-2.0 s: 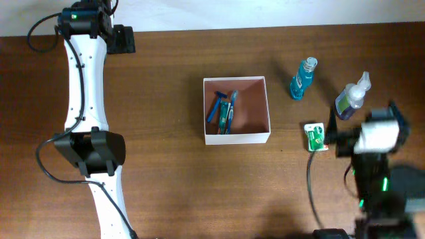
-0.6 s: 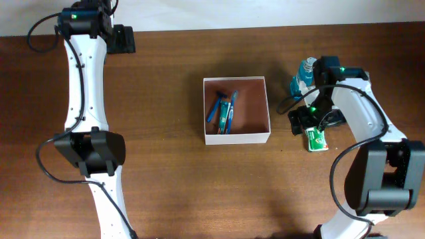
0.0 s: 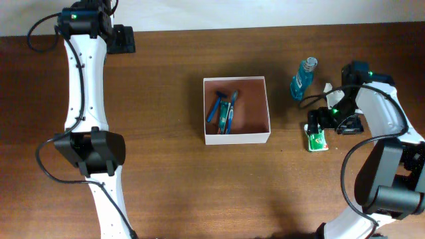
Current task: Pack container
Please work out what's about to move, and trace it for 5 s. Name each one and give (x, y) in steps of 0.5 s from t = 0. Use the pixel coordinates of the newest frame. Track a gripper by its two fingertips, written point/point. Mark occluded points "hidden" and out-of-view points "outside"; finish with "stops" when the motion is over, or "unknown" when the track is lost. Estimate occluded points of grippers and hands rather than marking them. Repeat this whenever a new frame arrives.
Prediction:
green soap box: (316, 137) (316, 137) (316, 137) (316, 137) (316, 137) (316, 137) (316, 137) (316, 137) (316, 137) (315, 136) (288, 109)
robot's right gripper: (308, 133)/(338, 133) (303, 134)/(332, 133) (303, 134)/(332, 133) (301, 140)/(331, 140) (301, 136)/(329, 136) (299, 141)/(327, 142) (301, 137)/(325, 137) (301, 140)/(324, 140) (306, 141)/(320, 141) (308, 139)/(316, 140) (296, 111)/(303, 113)

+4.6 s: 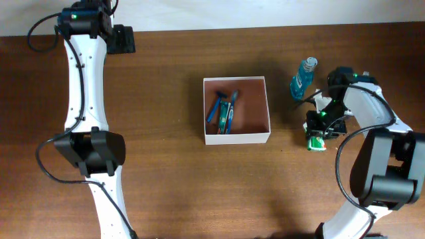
green soap box: (315, 136) (284, 105) (258, 87) (242, 90) (241, 100) (238, 104) (235, 110) stops
robot's right gripper: (307, 138)/(314, 139) (291, 105)/(298, 107) (246, 85)/(254, 85) (235, 92)/(245, 91) (235, 102)/(244, 101) (228, 108)/(237, 107) (227, 109)/(238, 107) (226, 108)/(241, 106) (247, 64)/(275, 62) (291, 49)/(325, 49) (295, 58)/(326, 60)

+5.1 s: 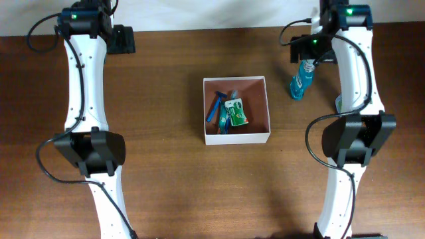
teal mouthwash bottle: (302, 80) (302, 80) (302, 80) (301, 80) (301, 80) (300, 80) (301, 78) (303, 65) (282, 71) (266, 80) (263, 87)
robot's right gripper: (291, 60)/(322, 61) (288, 69)/(313, 69) (292, 69)/(308, 69) (294, 73)/(306, 73) (296, 72)/(306, 72) (298, 72)/(306, 72) (300, 72)/(304, 72) (307, 55)/(312, 56) (286, 64)/(291, 65) (268, 73)/(273, 73) (263, 78)/(268, 77)

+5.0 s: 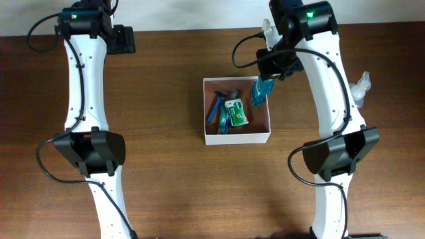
teal mouthwash bottle: (263, 87) (260, 90) (257, 92) stops
robot's right gripper: (263, 78)/(268, 77) (260, 81)/(264, 80) (257, 83)/(262, 82) (253, 84)/(267, 81) (255, 64)/(277, 59) (325, 40)/(355, 41) (353, 75)/(383, 83) (361, 79)/(386, 87) (353, 89)/(374, 95) (353, 89)/(368, 94) (357, 88)/(364, 90)

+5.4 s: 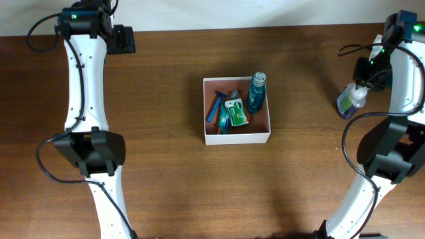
purple soap pump bottle: (353, 98) (353, 98) (355, 84) (328, 68) (275, 86) (272, 120) (268, 114) (268, 112) (265, 108) stops
robot's right gripper: (358, 88)/(363, 89) (357, 88)/(363, 90) (359, 73)/(365, 75) (333, 57)/(339, 59) (279, 69)/(285, 71) (275, 92)/(279, 93) (273, 86)/(278, 87) (272, 86)/(276, 87) (269, 79)/(274, 80) (267, 82)/(271, 83) (266, 83)/(272, 85)

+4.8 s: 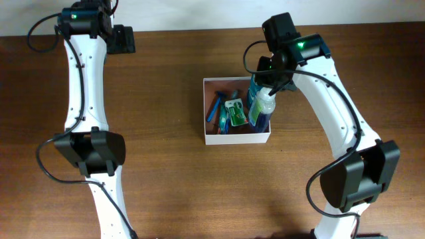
robot's right gripper: (266, 82)/(271, 83) (266, 87)/(273, 88) (263, 90)/(273, 92) (262, 84)/(283, 87) (289, 65)/(331, 70) (290, 65)/(333, 71) (309, 63)/(354, 72) (346, 44)/(398, 53) (331, 80)/(372, 87) (321, 126)/(358, 131) (318, 135)/(355, 139)

